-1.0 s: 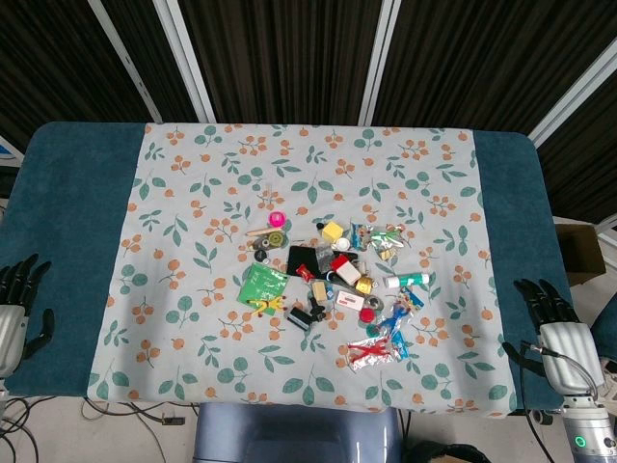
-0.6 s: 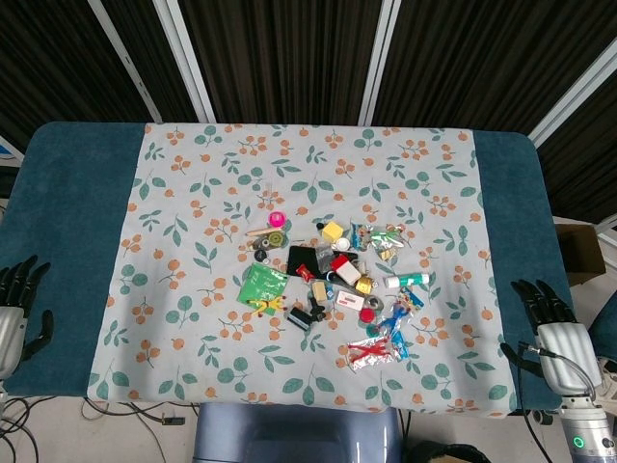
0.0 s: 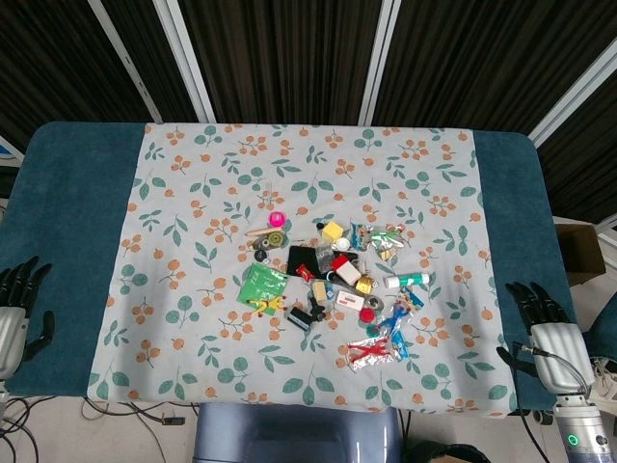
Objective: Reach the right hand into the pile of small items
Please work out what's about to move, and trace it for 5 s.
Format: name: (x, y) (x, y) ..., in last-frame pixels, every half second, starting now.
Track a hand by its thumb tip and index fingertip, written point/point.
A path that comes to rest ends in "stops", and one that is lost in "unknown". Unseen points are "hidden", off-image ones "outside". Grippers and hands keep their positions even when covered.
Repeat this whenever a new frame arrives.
right robot hand: (497, 348)/(506, 284) (464, 329)/(464, 263) (405, 290)/(414, 238) (361, 291)/(371, 248) (352, 287)/(363, 254) (347, 286)/(360, 256) (335, 281)/(351, 257) (330, 276)/(347, 254) stops

